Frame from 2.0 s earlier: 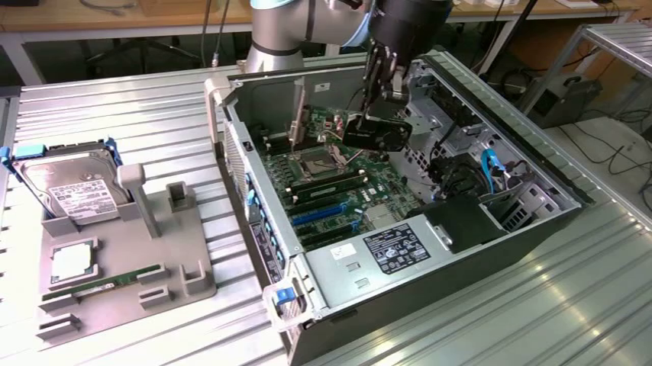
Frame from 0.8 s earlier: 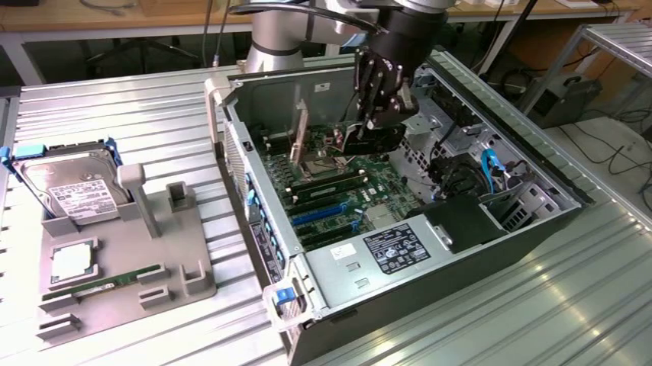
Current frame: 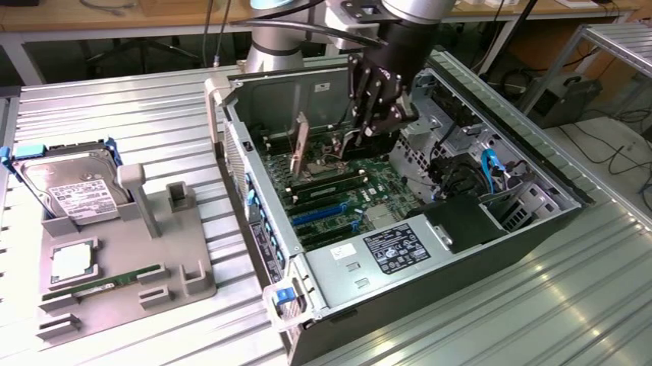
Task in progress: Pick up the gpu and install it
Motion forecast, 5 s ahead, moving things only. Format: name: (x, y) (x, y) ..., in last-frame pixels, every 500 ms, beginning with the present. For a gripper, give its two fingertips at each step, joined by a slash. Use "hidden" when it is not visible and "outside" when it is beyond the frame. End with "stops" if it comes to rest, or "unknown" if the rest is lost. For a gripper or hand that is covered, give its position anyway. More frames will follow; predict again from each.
graphics card with black fan: (344, 145) (341, 153) (338, 161) (335, 167) (332, 173) (330, 178) (328, 182) (326, 187) (324, 194) (322, 199) (321, 202)
gripper: (357, 135)/(363, 143) (353, 142)/(359, 150) (349, 149)/(355, 157) (343, 156)/(348, 164) (341, 161)/(346, 170) (339, 166)/(344, 175) (337, 171)/(342, 180) (336, 177)/(341, 186) (332, 182)/(337, 191) (330, 186)/(335, 195) (329, 191)/(333, 199)

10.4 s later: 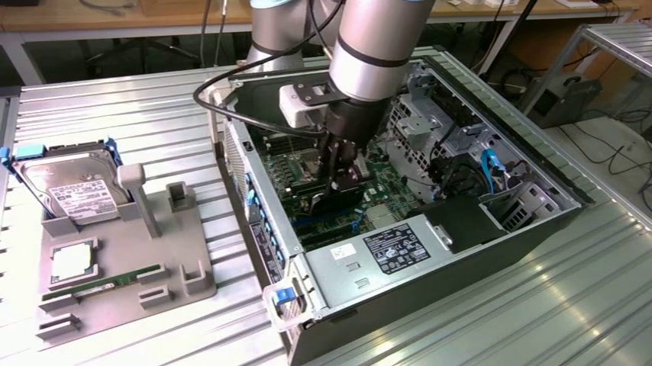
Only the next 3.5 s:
gripper: (324, 178)/(332, 193) (321, 183)/(324, 188) (320, 188)/(320, 188) (320, 192)/(320, 192) (320, 194)/(320, 194) (320, 197)/(320, 197) (320, 194)/(320, 195) (322, 185)/(323, 185)

